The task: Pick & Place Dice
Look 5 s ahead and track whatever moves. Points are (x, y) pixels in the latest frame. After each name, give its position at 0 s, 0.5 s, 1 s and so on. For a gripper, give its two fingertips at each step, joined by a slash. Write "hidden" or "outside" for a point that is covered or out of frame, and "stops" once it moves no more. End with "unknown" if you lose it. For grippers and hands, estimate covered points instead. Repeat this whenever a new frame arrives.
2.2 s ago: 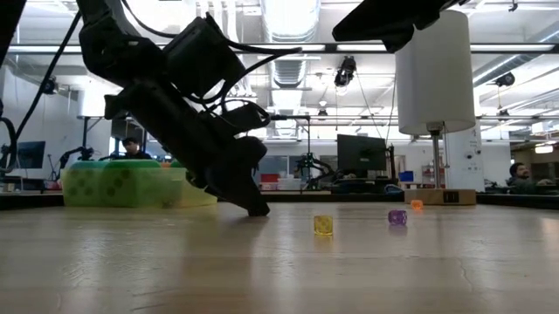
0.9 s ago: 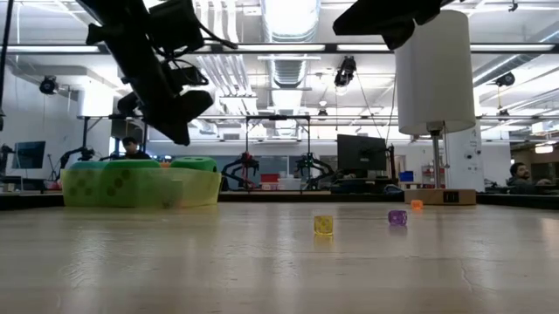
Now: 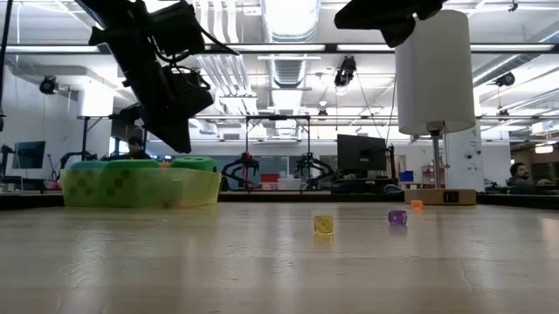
robot's left gripper: (184, 151)/(189, 151) (181, 152)/(191, 152) (181, 148)/(192, 148) (188, 123)/(195, 120) (198, 67)/(195, 52) (197, 77)/(192, 64) stops
robot's right gripper: (339, 20)/(339, 23) (341, 18)/(340, 20) (341, 18)/(340, 20) (342, 14)/(341, 16) (344, 12)/(343, 15) (375, 46)/(373, 50) (405, 51)/(401, 54) (453, 45)/(445, 50) (492, 95)/(484, 99) (452, 164)/(448, 164) (434, 190)/(430, 190)

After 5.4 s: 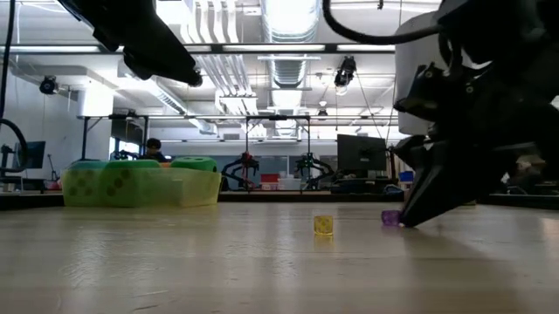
purple die: (391, 218) (354, 213) (343, 212) (327, 212) (289, 212) (268, 212) stops
robot's left gripper: (198, 79)/(192, 65) (197, 78)/(193, 66) (198, 78)/(192, 65) (198, 79)/(192, 65) (198, 79)/(192, 66) (197, 78)/(192, 66) (198, 79)/(192, 64) (212, 85)/(207, 73) (241, 152)/(240, 148) (267, 191)/(268, 191) (271, 199)/(271, 199)
robot's right gripper: (403, 223)/(400, 222) (361, 214)/(360, 213) (347, 209)/(347, 208) (340, 209)/(340, 208) (296, 214)/(296, 213) (283, 205)/(284, 203) (313, 128)/(312, 128) (377, 32)/(374, 35) outside/(404, 3) (411, 4)/(407, 8) (411, 5)/(407, 8)

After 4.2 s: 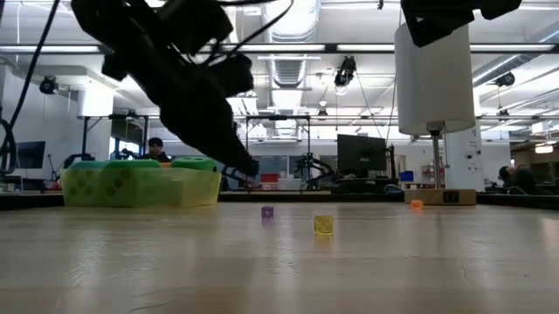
purple die: (267, 212) (267, 212) (267, 212) (267, 212) hidden hidden hidden (180, 141) (176, 144) (172, 147) hidden
robot's left gripper: (255, 172)/(254, 171) (267, 195)/(268, 195) (270, 208)/(271, 209) (269, 212)/(270, 213) (267, 214)/(268, 215) (268, 200)/(268, 200) (228, 129)/(229, 128) (185, 137)/(188, 136) (177, 146)/(183, 146) (160, 157)/(174, 158) (160, 157)/(175, 159)

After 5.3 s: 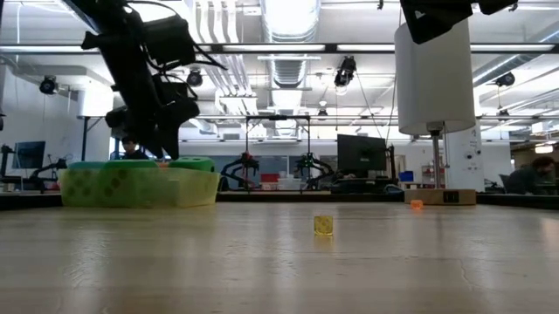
yellow die: (323, 225) (323, 225) (323, 225) (323, 225) (296, 224) (282, 224) (282, 224) (269, 224) (260, 223) stops
robot's left gripper: (163, 157)/(177, 158) (200, 133)/(208, 130) (214, 98)/(216, 88) (219, 77)/(221, 61) (220, 76)/(222, 58) (220, 74)/(221, 58) (221, 72)/(221, 58) (222, 71)/(223, 56) (221, 72)/(222, 55) (218, 69)/(214, 53) (224, 80)/(217, 67)
robot's right gripper: outside/(404, 1) (412, 5)/(407, 9) (397, 129)/(392, 131) (359, 208)/(355, 208) (306, 226)/(304, 225) (279, 200)/(278, 199) (323, 186)/(320, 187) (288, 229)/(287, 228) (263, 209)/(263, 209) (285, 134)/(285, 134) outside

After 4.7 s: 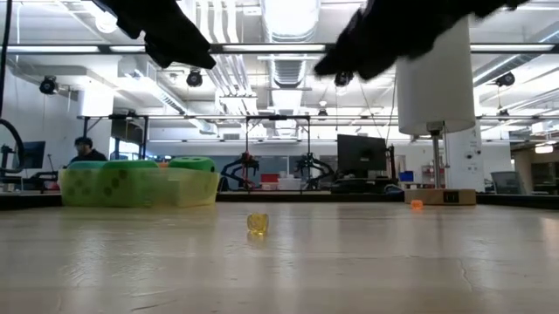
yellow die: (258, 223) (258, 223) (258, 223) (258, 223) (258, 223) (257, 223) (238, 153) (203, 121) (172, 152) (163, 158) (159, 157)
robot's left gripper: (214, 64)/(207, 49) (243, 101)/(236, 91) (264, 177)/(258, 175) (268, 221)/(260, 227) (265, 224)/(257, 230) (259, 227)/(257, 228) (246, 136)/(246, 136) (201, 126)/(204, 126) (175, 151)/(179, 151) (164, 156)/(171, 157) (157, 156)/(171, 159)
robot's right gripper: (316, 76)/(315, 78) outside outside stops

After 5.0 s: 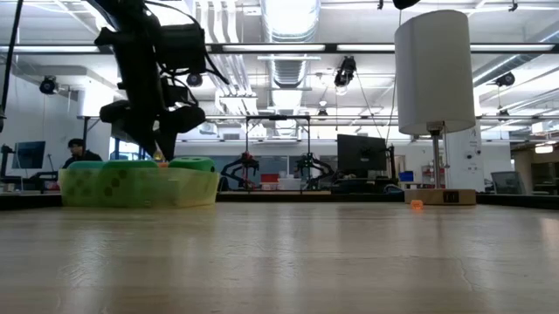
orange die: (417, 204) (417, 204) (417, 204) (417, 204) (417, 204) (417, 204) (412, 204) (387, 205) (362, 206) (333, 208) (301, 210)
robot's left gripper: (157, 156)/(171, 159) (153, 162)/(167, 165) (169, 124)/(181, 121) (183, 95)/(193, 88) stops
robot's right gripper: outside outside (353, 64)/(352, 66) (373, 168)/(374, 168) (408, 181)/(410, 180) (430, 200)/(432, 200) (422, 204)/(424, 204) (404, 207)/(406, 207) (372, 212)/(374, 211) (317, 211)/(319, 210) (273, 210)/(275, 210)

